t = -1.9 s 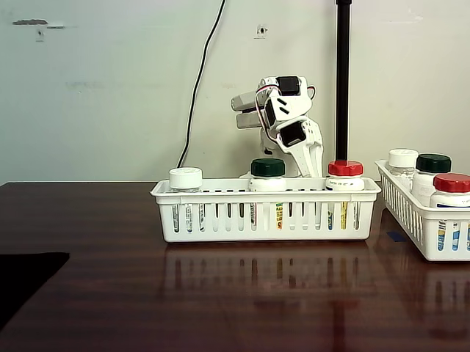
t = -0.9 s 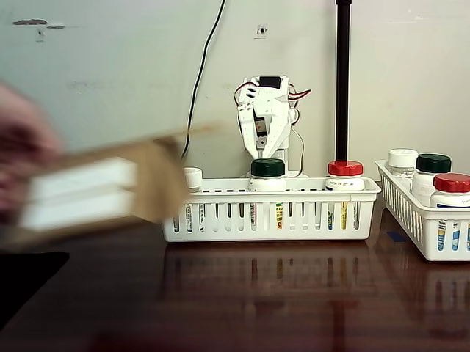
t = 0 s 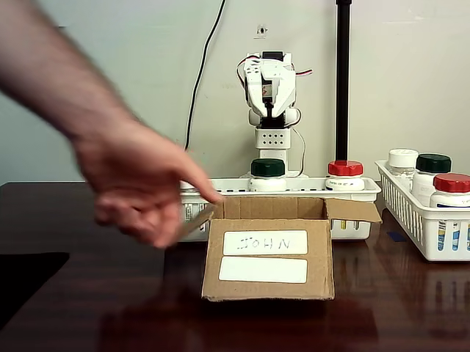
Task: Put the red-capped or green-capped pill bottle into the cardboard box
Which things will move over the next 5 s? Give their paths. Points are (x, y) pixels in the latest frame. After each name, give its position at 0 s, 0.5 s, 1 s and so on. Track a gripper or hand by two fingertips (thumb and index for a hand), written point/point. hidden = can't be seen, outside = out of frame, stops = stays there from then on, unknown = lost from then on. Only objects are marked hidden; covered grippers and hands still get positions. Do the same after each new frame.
red-capped pill bottle: (452, 214) (452, 214) (452, 214) (452, 214) (452, 214) (455, 200) (359, 181) (311, 175) (310, 173) (297, 184) (297, 206)
white robot gripper: (264, 117)/(274, 117) (285, 74)/(295, 73) (244, 109)/(268, 101) (207, 143)/(242, 130) (236, 143)/(278, 136) (249, 148)/(295, 142) (249, 158)/(297, 153) (244, 178)/(292, 175) (245, 186)/(288, 184) (254, 183)/(288, 182) (244, 179)/(288, 176)
human hand: (222, 200)/(166, 246) outside outside (6, 135)/(1, 117) (247, 160)/(254, 150) (418, 170)/(424, 164) (358, 157)/(379, 156) (310, 149)/(337, 153) (313, 144)/(339, 152) (301, 157)/(327, 164) (300, 182)/(330, 184)

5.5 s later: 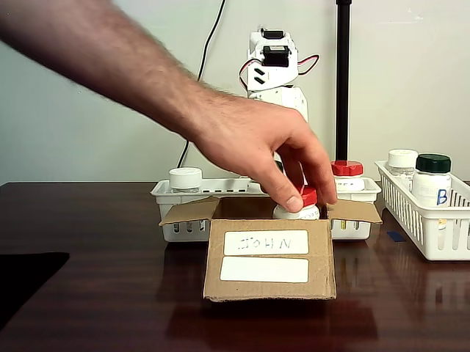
green-capped pill bottle: (266, 197) (266, 197) (272, 197) (272, 194) (278, 196) (280, 197) (280, 197) (280, 197) (280, 197) (284, 197) (284, 157)
white robot gripper: (234, 175)/(288, 171) (233, 180)/(289, 175) (252, 193)/(295, 192) (251, 190)/(293, 188) (283, 147)/(301, 147) (251, 135)/(287, 129) (243, 155)/(299, 150) (247, 176)/(306, 173) (249, 192)/(306, 190) (260, 197)/(307, 195) (262, 160)/(305, 159)

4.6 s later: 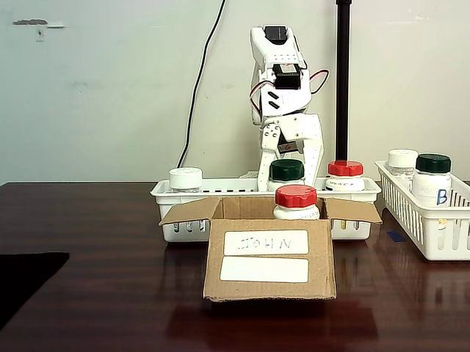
green-capped pill bottle: (286, 197) (283, 147) (259, 132) (244, 180) (253, 175) (255, 196) (254, 223) stops
white robot gripper: (262, 198)/(307, 196) (262, 150)/(304, 150) (233, 136)/(278, 134) (215, 182)/(264, 183) (223, 165)/(276, 165) (236, 131)/(282, 129) (251, 92)/(286, 88) (253, 123)/(261, 123) (263, 150)/(272, 150) (273, 177)/(282, 177) (290, 183)/(299, 183)

